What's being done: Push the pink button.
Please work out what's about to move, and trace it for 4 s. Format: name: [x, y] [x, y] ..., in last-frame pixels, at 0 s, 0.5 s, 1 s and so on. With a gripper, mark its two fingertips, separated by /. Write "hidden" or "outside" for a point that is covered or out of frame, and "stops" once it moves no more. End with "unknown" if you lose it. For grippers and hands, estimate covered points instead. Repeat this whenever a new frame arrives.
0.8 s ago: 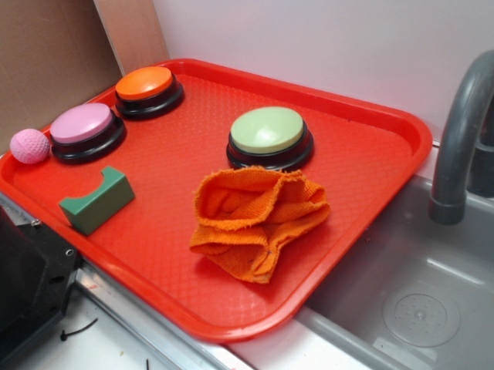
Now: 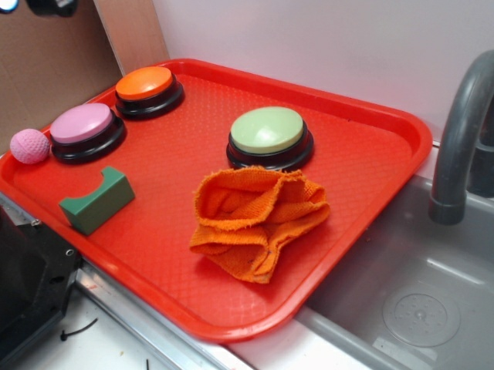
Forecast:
robot's right gripper: [14, 10]/[62, 13] [27, 64]/[82, 61] [37, 105]/[90, 101] [55, 119]/[104, 118] [59, 117]/[107, 117] [45, 104]/[94, 107] [37, 93]/[87, 97] [29, 85]/[79, 89] [28, 73]/[78, 77]

